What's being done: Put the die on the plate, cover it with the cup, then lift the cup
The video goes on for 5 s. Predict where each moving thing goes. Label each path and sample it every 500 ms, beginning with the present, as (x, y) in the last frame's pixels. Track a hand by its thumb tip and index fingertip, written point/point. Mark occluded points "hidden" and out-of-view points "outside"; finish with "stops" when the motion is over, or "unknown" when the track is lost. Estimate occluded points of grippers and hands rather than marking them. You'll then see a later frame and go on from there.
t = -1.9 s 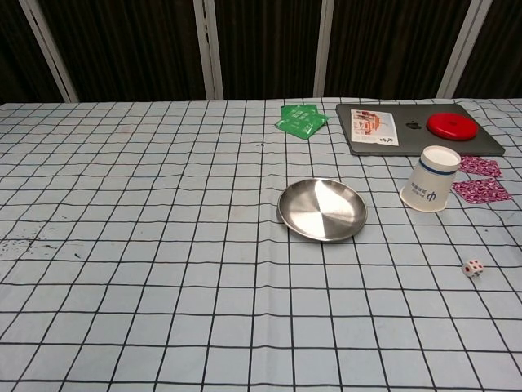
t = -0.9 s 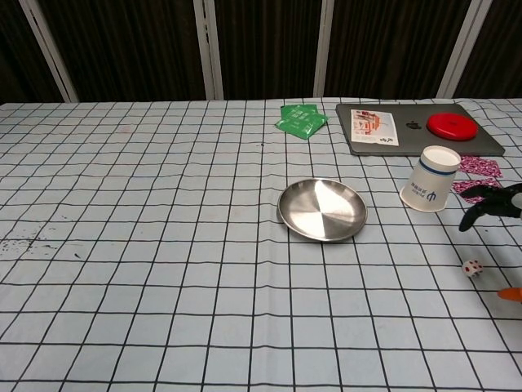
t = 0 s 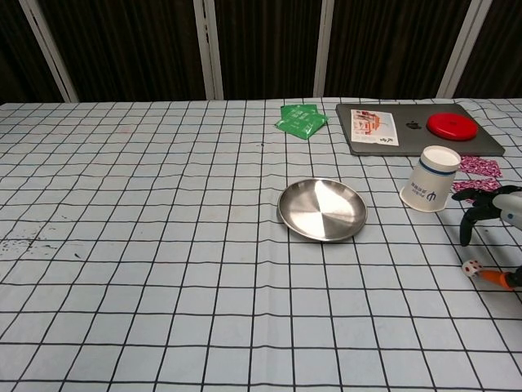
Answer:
small white die: (472, 268) (473, 269) (474, 269) (478, 238) (455, 175) (353, 190) (310, 205) (314, 203) (331, 201) (328, 203) (325, 208)
robot hand with orange thumb tip: (481, 274)/(465, 244) (479, 277)/(469, 253) (477, 280)/(472, 261) (478, 247)/(477, 228) (454, 186)/(454, 165) (353, 199)/(352, 180) (309, 213)/(308, 196) (313, 210)/(312, 194) (329, 208)/(329, 193) (329, 208)/(326, 196) (329, 212)/(313, 174)

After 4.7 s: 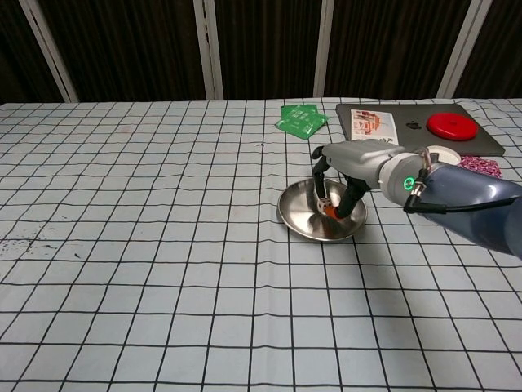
white paper cup with blue stripe: (430, 180) (430, 180) (430, 180) (430, 180) (430, 180) (430, 180) (430, 180) (432, 182) (425, 168) (379, 181) (336, 195)
robot hand with orange thumb tip: (325, 210)/(322, 198) (331, 213)/(308, 158) (388, 159)/(360, 96) (432, 160)/(399, 99) (454, 174)/(420, 123) (449, 179)/(420, 139) (444, 178)/(424, 148) (445, 178)/(429, 152) (438, 164)/(423, 137) (392, 178)/(375, 149) (347, 191)/(328, 162)

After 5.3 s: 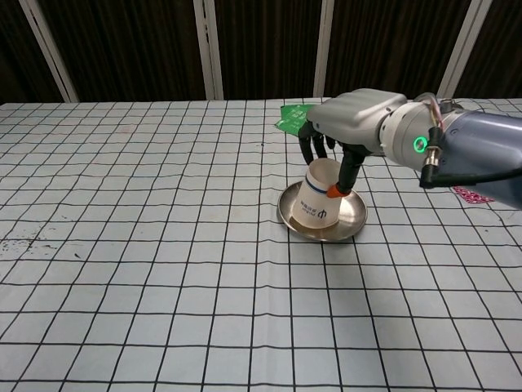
white paper cup with blue stripe: (319, 195) (320, 194) (322, 184) (344, 184) (323, 199) (294, 193) (316, 185) (322, 191) (312, 192) (320, 182) (313, 199)
round steel plate: (322, 210) (322, 211) (321, 206) (333, 199) (325, 207) (303, 210) (314, 204) (319, 208) (313, 210) (316, 207) (310, 217)
robot hand with orange thumb tip: (327, 193)/(311, 163) (325, 192)/(308, 163) (329, 182)/(313, 154) (352, 182)/(335, 154) (326, 199)/(306, 171) (294, 194)/(279, 166) (318, 187)/(304, 159) (323, 194)/(308, 166) (310, 198)/(295, 169) (319, 187)/(306, 160) (310, 207)/(295, 180)

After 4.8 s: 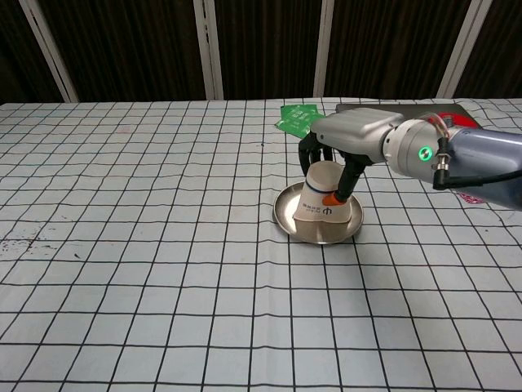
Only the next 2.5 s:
white paper cup with blue stripe: (324, 194) (298, 207) (290, 193) (325, 163) (395, 141) (428, 151)
round steel plate: (318, 212) (299, 225) (291, 220) stops
robot hand with orange thumb tip: (323, 201)/(308, 174) (291, 217)/(277, 189) (283, 202)/(272, 175) (319, 171)/(308, 145) (387, 149)/(378, 126) (421, 158)/(411, 137)

